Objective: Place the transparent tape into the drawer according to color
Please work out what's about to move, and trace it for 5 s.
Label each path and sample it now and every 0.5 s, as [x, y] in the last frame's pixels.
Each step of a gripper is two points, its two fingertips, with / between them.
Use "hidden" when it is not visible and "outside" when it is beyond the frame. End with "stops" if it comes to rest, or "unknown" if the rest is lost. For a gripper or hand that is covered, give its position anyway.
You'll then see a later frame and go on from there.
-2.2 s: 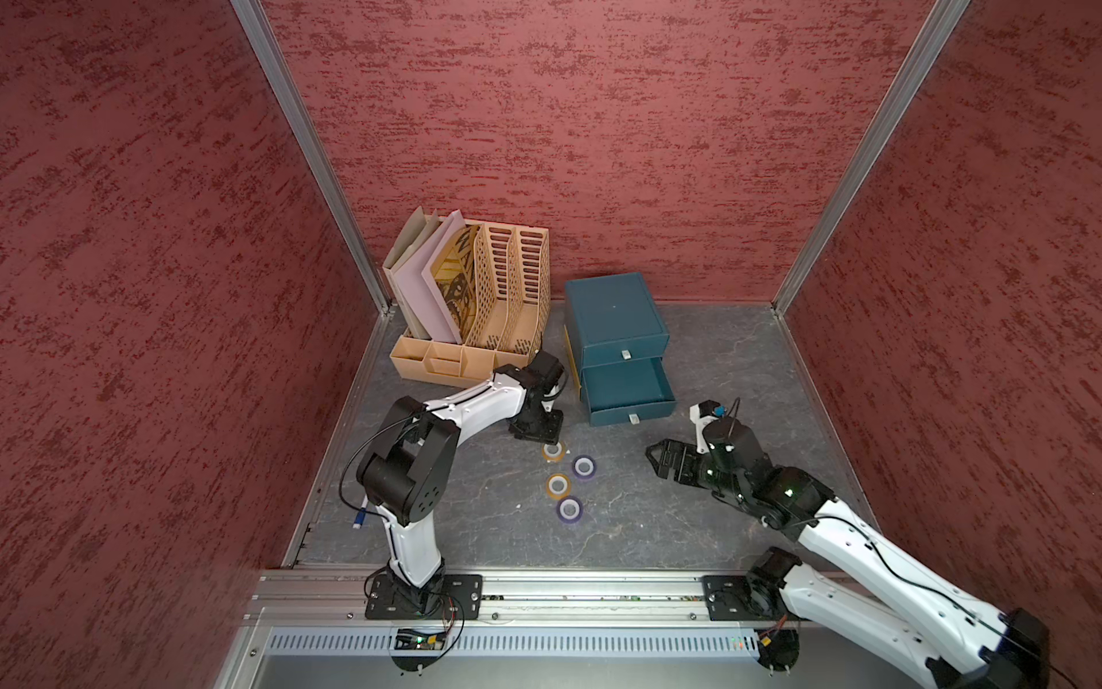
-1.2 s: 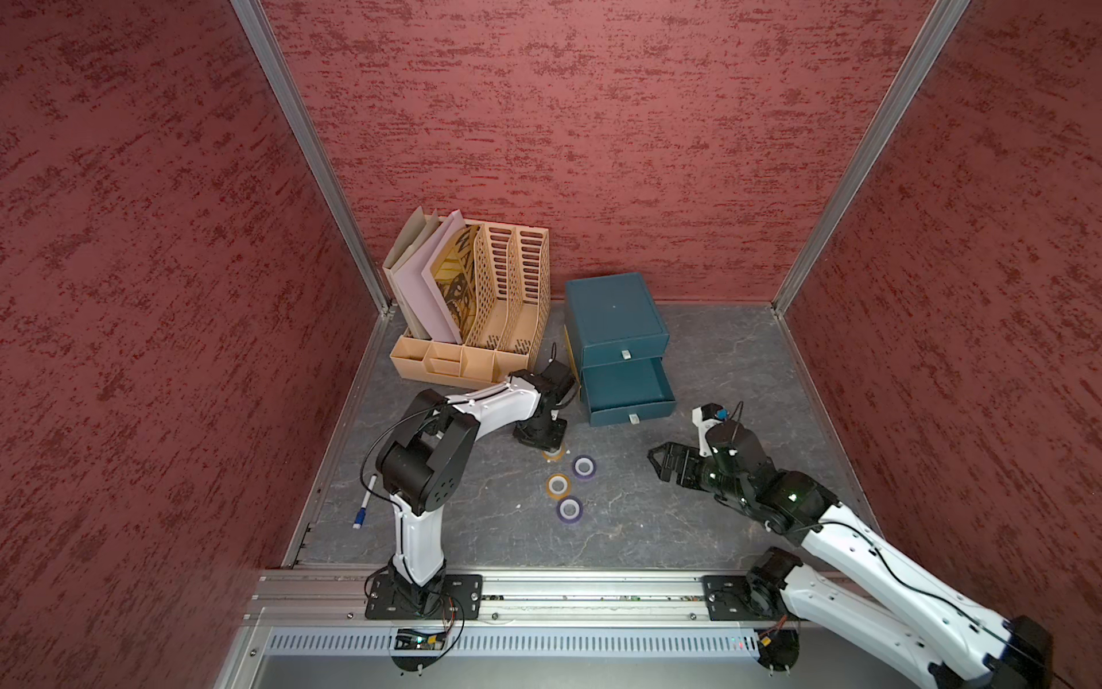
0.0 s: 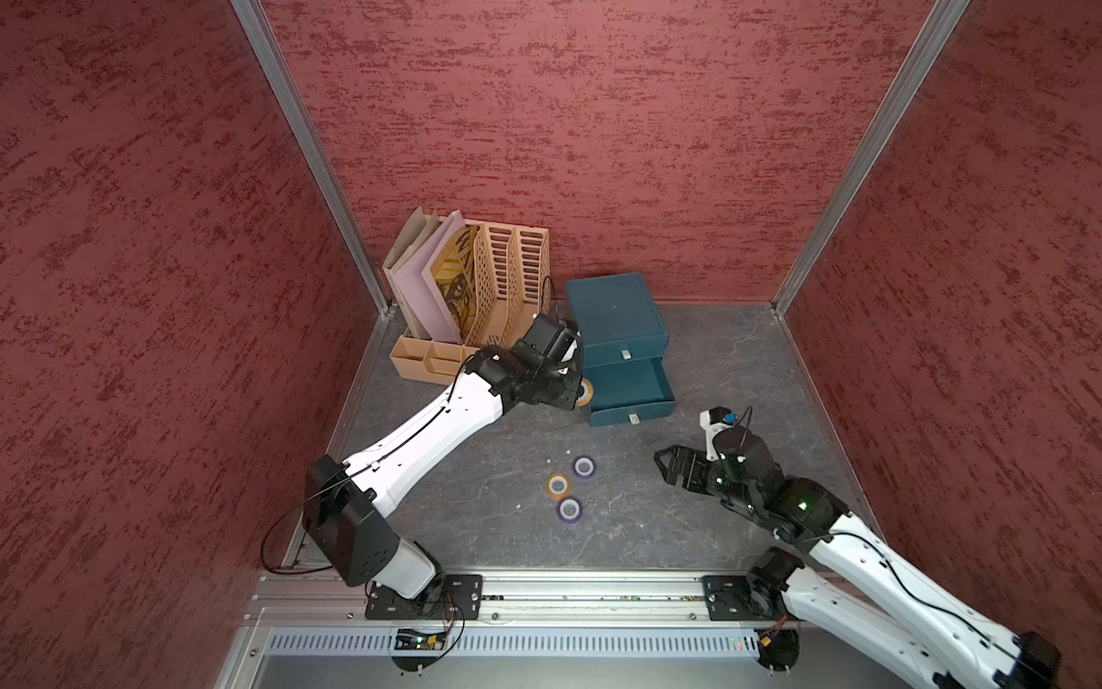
yellow tape roll: [582, 393] [617, 380] [625, 376] hidden [618, 405] stops
robot's left gripper: [567, 389]/[573, 390] [605, 378]/[610, 380] [611, 375]/[617, 377] [606, 372]/[623, 380] [572, 378]/[613, 393] [543, 428]/[584, 441] [528, 470]/[568, 482] [533, 474]/[559, 482] [536, 476]/[557, 483] stops

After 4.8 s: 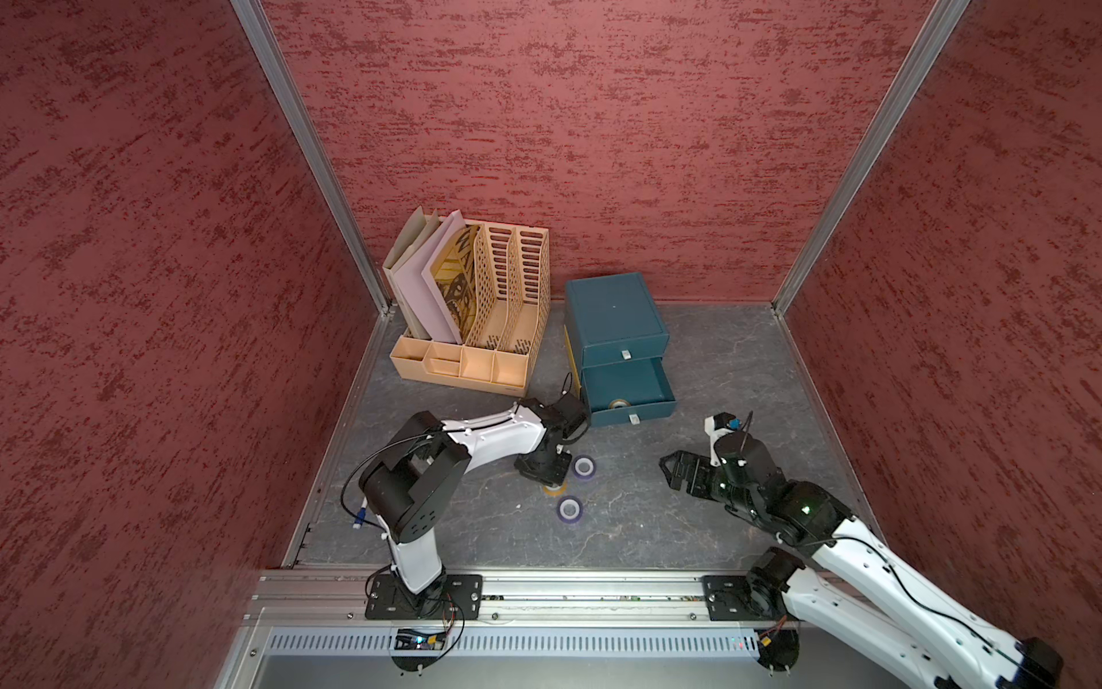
yellow tape roll: [558, 486] [558, 486] [579, 429] [611, 391] hidden [603, 400] [603, 400] [603, 400] [602, 398] [600, 389] [599, 381]
robot's left gripper: [543, 480]/[550, 483] [544, 478]/[551, 480] [563, 424]/[570, 426] [595, 384]/[602, 386] [597, 383]/[615, 391] [585, 369]/[627, 385] [557, 343]/[598, 344] [570, 330]/[592, 331] stops
robot's right gripper: [660, 463]/[699, 472] [661, 463]/[699, 472] [663, 463]/[701, 472] [665, 461]/[703, 470] [666, 462]/[704, 471] [659, 462]/[699, 470] [645, 445]/[685, 449] [641, 440]/[680, 443] [631, 434]/[665, 434] [623, 424]/[648, 422] [615, 404]/[640, 401]

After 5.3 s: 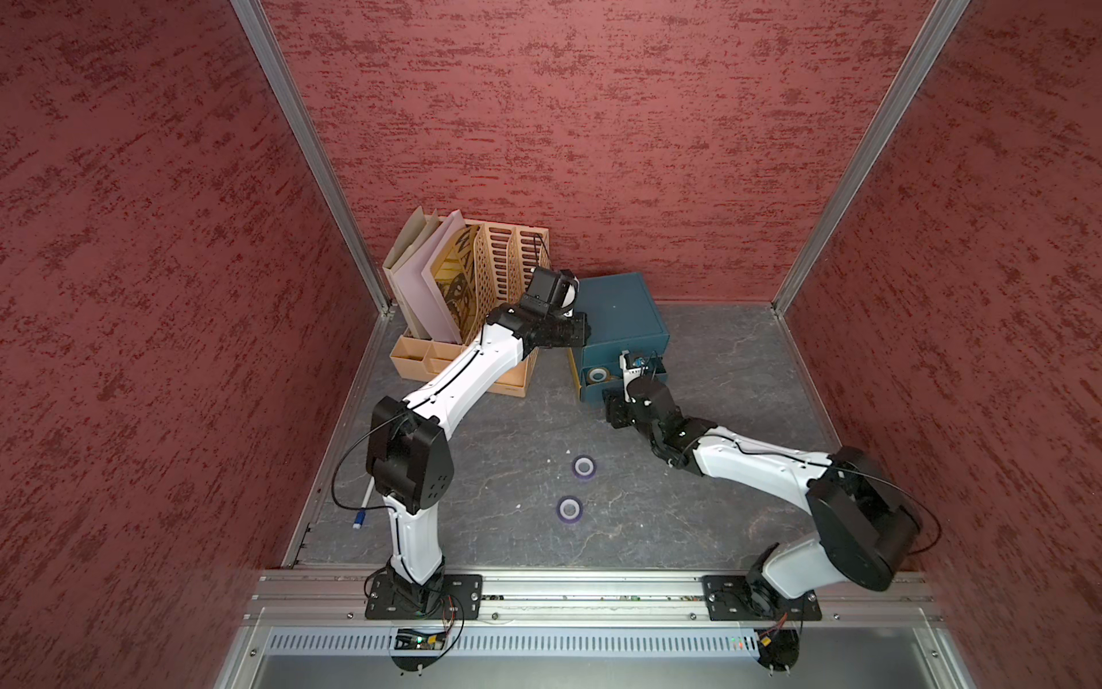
teal drawer: [618, 386] [618, 386] [618, 386] [618, 386] [618, 386] [618, 386] [618, 386] [618, 386] [619, 392] [621, 403] [622, 410]
robot's right gripper: [604, 393]/[629, 388] [594, 380]/[619, 374] [595, 379]/[622, 374] [614, 406]/[638, 410] [619, 401]/[634, 412] [615, 392]/[627, 403] [616, 389]/[623, 397] [619, 391]/[620, 392] [623, 402]/[623, 403] [626, 428]/[626, 429] [624, 431]/[635, 441]

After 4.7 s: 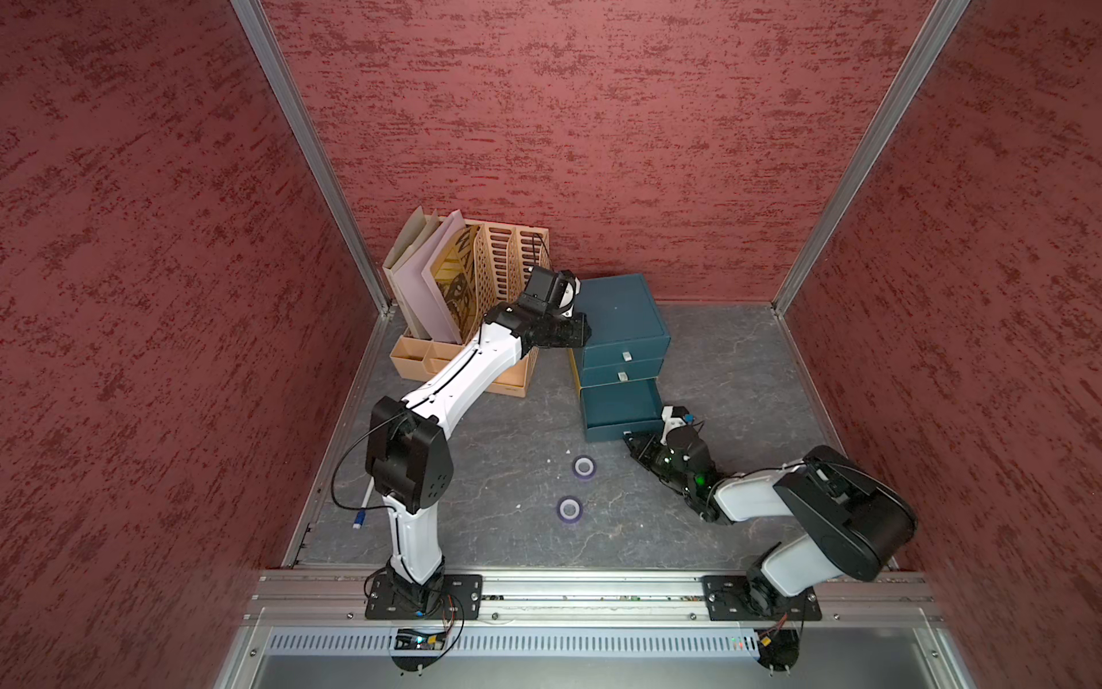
robot's left gripper: [579, 334]/[591, 334] [575, 338]/[596, 339] [553, 362]/[593, 365] [546, 435]/[583, 443] [552, 462]/[577, 474] [560, 456]/[584, 466] [563, 457]/[585, 468] [564, 461]/[576, 467] [568, 463]/[573, 466] [565, 445]/[570, 448] [597, 402]/[602, 405]
robot's right gripper: [626, 437]/[626, 437] [627, 429]/[642, 440] [636, 438]/[662, 449] [637, 442]/[671, 449] [641, 449]/[677, 454] [647, 449]/[683, 455] [653, 449]/[689, 455] [653, 450]/[690, 456] [655, 450]/[692, 456] stops

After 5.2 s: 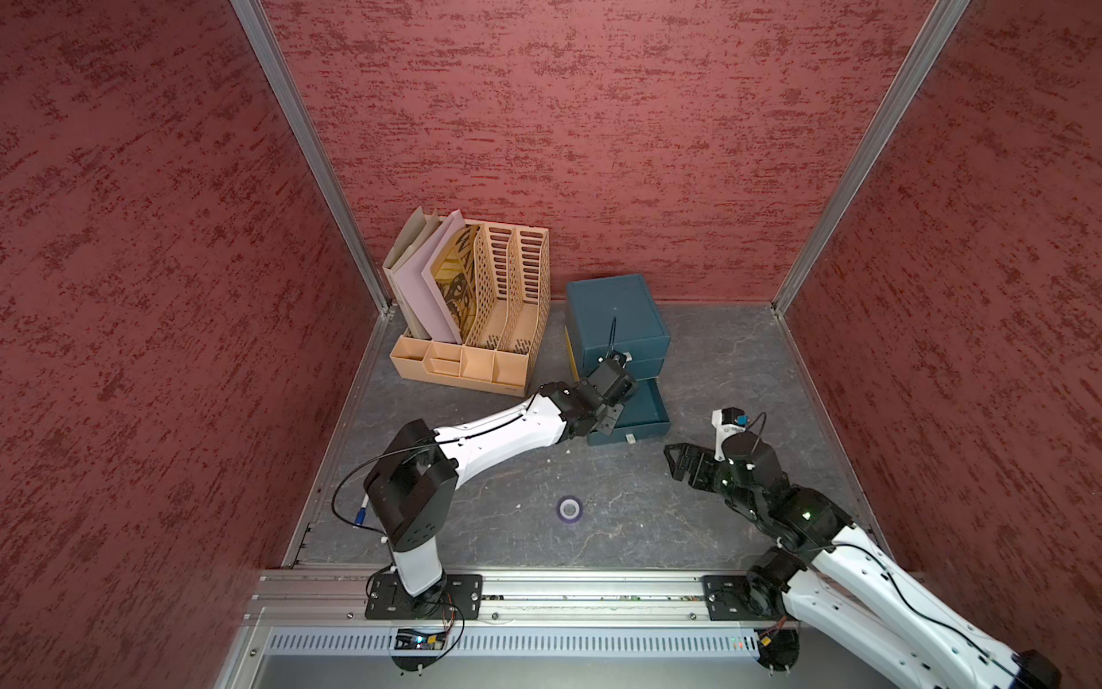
robot's left gripper: [598, 402]/[604, 405] [593, 396]/[610, 405] [578, 404]/[612, 423] [564, 457]/[603, 479] [567, 500]/[597, 517] [569, 511]/[593, 524] [571, 514]/[584, 521] [575, 514]/[581, 518] [597, 487]/[604, 491] [631, 432]/[637, 436] [644, 411]/[650, 415]
robot's right gripper: [666, 449]/[703, 458] [667, 451]/[705, 460] [667, 452]/[705, 461] [666, 454]/[705, 464] [667, 454]/[705, 464] [669, 456]/[707, 466] [670, 458]/[708, 469] [671, 459]/[709, 469] [674, 459]/[712, 470] [679, 458]/[717, 470] [684, 461]/[723, 474]

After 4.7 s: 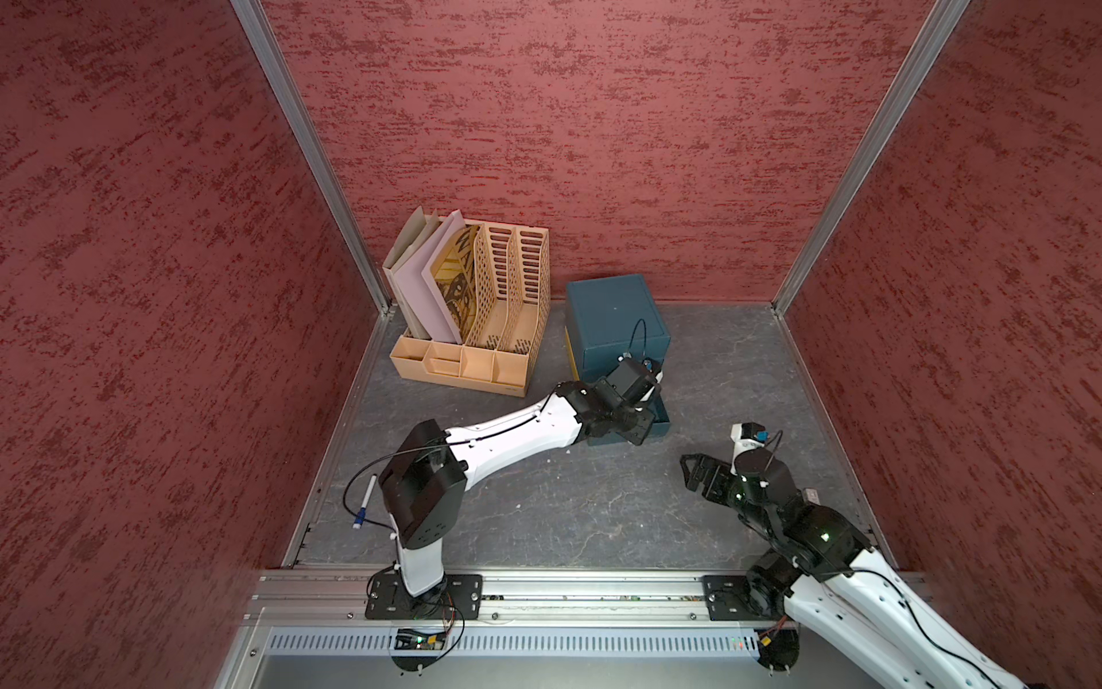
robot's left gripper: [639, 418]/[645, 421] [646, 407]/[652, 411] [641, 405]/[656, 415] [625, 397]/[660, 421] [583, 358]/[624, 378] [561, 311]/[597, 315] [569, 329]/[590, 330] stops
robot's right gripper: [682, 460]/[720, 472] [684, 461]/[723, 474] [684, 461]/[722, 474] [677, 462]/[717, 474] [667, 460]/[706, 470] [655, 448]/[695, 455] [652, 447]/[691, 453] [635, 447]/[669, 449] [620, 438]/[648, 437] stops

